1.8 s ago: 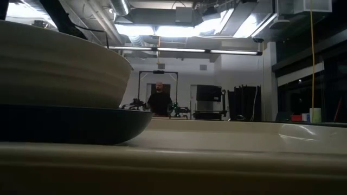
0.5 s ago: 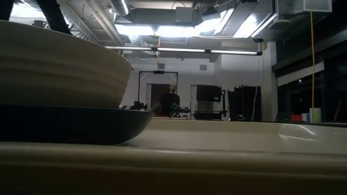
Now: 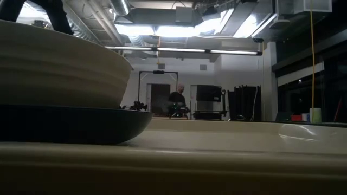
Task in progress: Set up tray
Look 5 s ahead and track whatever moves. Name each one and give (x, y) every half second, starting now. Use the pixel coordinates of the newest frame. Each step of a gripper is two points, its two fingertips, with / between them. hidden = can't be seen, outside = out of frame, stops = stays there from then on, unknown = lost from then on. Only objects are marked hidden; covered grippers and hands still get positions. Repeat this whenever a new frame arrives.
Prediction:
teal cloth napkin: hidden hidden hidden hidden hidden hidden hidden hidden (136, 97) (156, 70) (180, 55)
robot's left gripper: (116, 116)/(122, 108) (117, 115)/(123, 112) (118, 118)/(124, 113) (118, 121)/(124, 117) (122, 121)/(128, 116) (119, 122)/(125, 117) (118, 122)/(121, 119) (122, 117)/(122, 117) (133, 78)/(133, 78) (154, 36)/(154, 36) (169, 16)/(169, 16)

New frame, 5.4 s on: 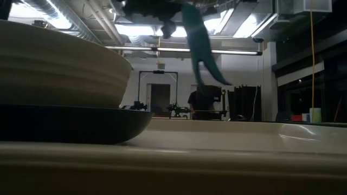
teal cloth napkin: (200, 46) hidden (252, 107) (271, 26) (261, 36) (251, 47) (243, 55) (246, 53) (247, 51) (250, 48) (250, 49)
robot's left gripper: (186, 3)/(186, 3) outside (245, 57)/(245, 56) outside (222, 2)/(222, 1) outside outside outside outside stops
robot's right gripper: outside outside outside outside outside outside outside (281, 21)/(281, 21) (281, 27)/(281, 27) (277, 43)/(277, 43) (284, 47)/(284, 47)

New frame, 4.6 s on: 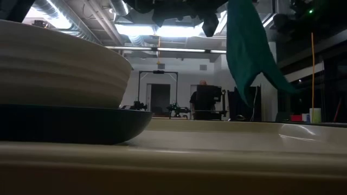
teal cloth napkin: (250, 48) (250, 50) (247, 61) (225, 79) hidden (241, 132) (269, 113) (263, 116) (261, 120) (260, 135) (260, 135)
robot's left gripper: outside outside (232, 2)/(232, 1) (222, 22)/(221, 22) outside (221, 103)/(221, 103) (239, 56)/(239, 56) (239, 64)/(239, 64) (240, 74)/(239, 72) (241, 78)/(238, 72) outside
robot's right gripper: (278, 45)/(278, 45) (284, 47)/(284, 47) (280, 48)/(280, 48) (278, 48)/(278, 48) (274, 49)/(274, 49) (271, 43)/(271, 43) (269, 43)/(269, 43) (269, 43)/(269, 43) (269, 43)/(269, 43) (269, 43)/(269, 43) (262, 40)/(262, 40)

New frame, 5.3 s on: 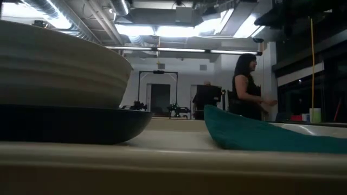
robot's left gripper: outside outside outside (117, 3)/(117, 3) (115, 4)/(115, 4) (111, 19)/(111, 19) (105, 19)/(105, 19) (111, 18)/(111, 18) (113, 13)/(113, 13) (115, 16)/(115, 16) (115, 16)/(115, 16)
robot's right gripper: (253, 24)/(253, 24) (245, 14)/(245, 15) (241, 11)/(241, 11) (235, 22)/(235, 22) (227, 36)/(227, 36) (222, 29)/(222, 29) (221, 36)/(221, 36) (225, 39)/(226, 39) (231, 50)/(231, 50) (225, 65)/(225, 65) (231, 81)/(230, 82)

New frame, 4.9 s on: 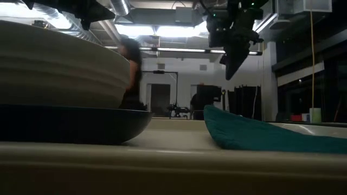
robot's right gripper: (228, 78)/(227, 79) (235, 90)/(232, 93) (235, 102)/(231, 104) (230, 102)/(224, 104) (231, 101)/(223, 104) (239, 116)/(231, 118) (234, 119)/(226, 119) (240, 129)/(232, 129) (236, 130)/(230, 129) (234, 129)/(233, 129) (235, 129)/(234, 129)

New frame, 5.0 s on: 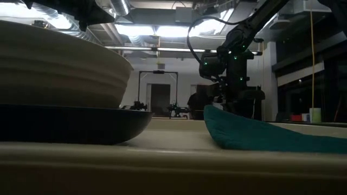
knife with orange-brown handle: hidden (226, 92) (227, 65) (228, 32) (234, 7) (261, 14) (287, 22) (299, 55) (301, 70) (267, 11) hidden
robot's left gripper: (114, 20)/(114, 20) (114, 21)/(114, 21) (114, 21)/(114, 21) (112, 15)/(112, 14) (110, 7)/(110, 7) (109, 8)/(109, 8) (108, 3)/(108, 3) outside stops
robot's right gripper: (235, 129)/(234, 129) (226, 105)/(224, 105) (207, 49)/(207, 51) (208, 24)/(209, 27) (225, 12)/(228, 15) (243, 26)/(248, 29) (263, 38)/(270, 40) (314, 60)/(323, 62) (319, 92)/(329, 93) (274, 12)/(281, 13) outside

